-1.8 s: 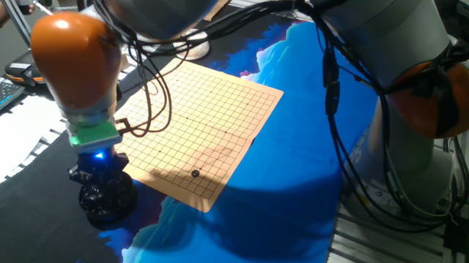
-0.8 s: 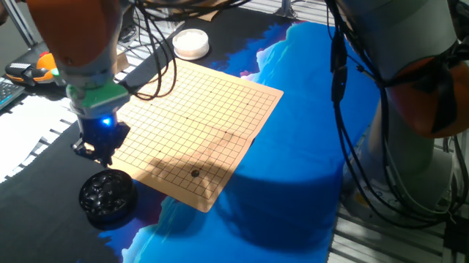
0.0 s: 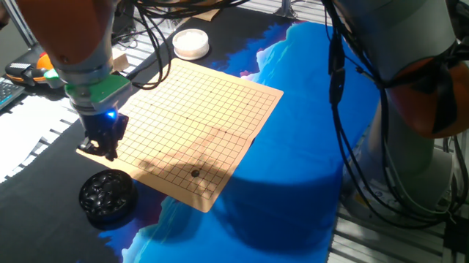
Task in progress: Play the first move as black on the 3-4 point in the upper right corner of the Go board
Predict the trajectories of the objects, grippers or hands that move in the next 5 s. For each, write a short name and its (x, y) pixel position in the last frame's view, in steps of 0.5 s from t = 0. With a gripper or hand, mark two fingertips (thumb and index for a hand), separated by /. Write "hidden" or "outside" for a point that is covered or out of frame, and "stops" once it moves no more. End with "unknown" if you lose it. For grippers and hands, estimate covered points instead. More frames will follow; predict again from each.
black Go stone: (111, 158) (114, 156) (116, 155) (116, 155) (118, 151) (123, 140) (129, 118) (138, 108) (147, 98) (153, 91) (161, 84)
gripper: (109, 158)/(111, 157) (115, 154)/(116, 153) (115, 155)/(116, 154) (114, 154)/(116, 153) (115, 154)/(117, 153) (123, 142)/(125, 141) (127, 120)/(129, 119) (139, 103)/(141, 103) (149, 93)/(151, 93) (149, 93)/(151, 93) (161, 85)/(163, 84)

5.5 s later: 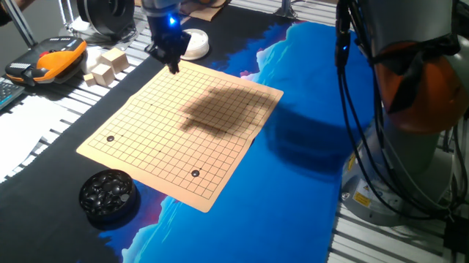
black Go stone: (174, 72) (172, 78) (169, 81) (166, 83) (175, 80) (183, 77) (192, 71) (193, 69) (194, 68) (198, 67) (202, 65)
human hand: outside outside outside (24, 5)/(38, 4) (30, 4)/(44, 3) (35, 4)/(49, 2) (37, 2)/(52, 1) (31, 4)/(45, 2) (23, 7)/(37, 4) (27, 8)/(41, 5) (31, 9)/(45, 6)
gripper: (173, 73)/(175, 73) (173, 77)/(174, 76) (166, 83)/(167, 83) (166, 83)/(168, 83) (166, 83)/(168, 83) (182, 78)/(183, 77) (194, 70)/(195, 69) (192, 69)/(193, 69) (192, 69)/(194, 69) (192, 69)/(194, 69) (196, 68)/(198, 67)

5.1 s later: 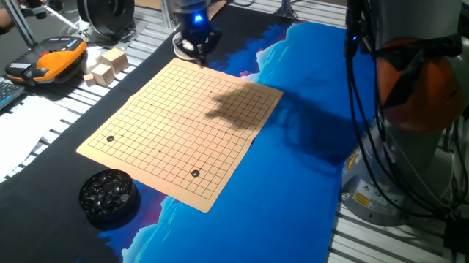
black Go stone: (203, 65) (209, 63) (215, 62) (221, 60) (223, 62) (224, 65) (226, 67) (228, 72) stops
gripper: (201, 67)/(203, 66) (220, 61)/(221, 61) (221, 60)/(222, 60) (221, 60)/(222, 60) (220, 60)/(222, 60) (220, 61)/(222, 61) (224, 69)/(226, 68) (226, 73)/(227, 73) (228, 76)/(229, 76) stops

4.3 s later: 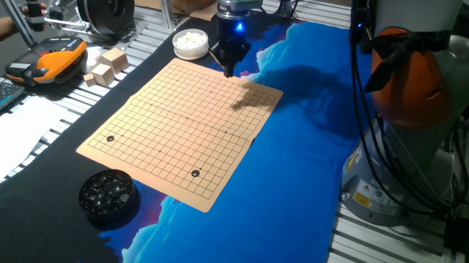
black Go stone: (229, 75) (229, 75) (229, 75) (230, 79) (234, 92) (235, 98) (235, 99) (235, 99) (238, 97) (242, 96) (244, 95)
human hand: (29, 15)/(45, 7) outside outside outside (34, 2)/(48, 1) (35, 4)/(50, 1) (31, 6)/(46, 2) (25, 9)/(40, 4) (27, 9)/(43, 4) (30, 9)/(46, 5) (32, 10)/(47, 5)
gripper: (228, 76)/(229, 76) (228, 76)/(229, 76) (228, 76)/(230, 76) (228, 79)/(230, 79) (234, 94)/(235, 94) (234, 98)/(236, 98) (234, 100)/(235, 100) (234, 100)/(235, 100) (234, 100)/(236, 100) (240, 98)/(241, 97) (243, 96)/(245, 96)

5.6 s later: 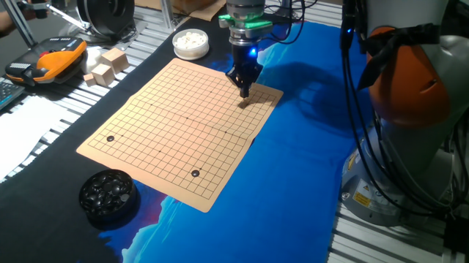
human hand: (32, 10)/(48, 6) (26, 9)/(42, 4) (23, 9)/(39, 4) (25, 9)/(41, 4) stops

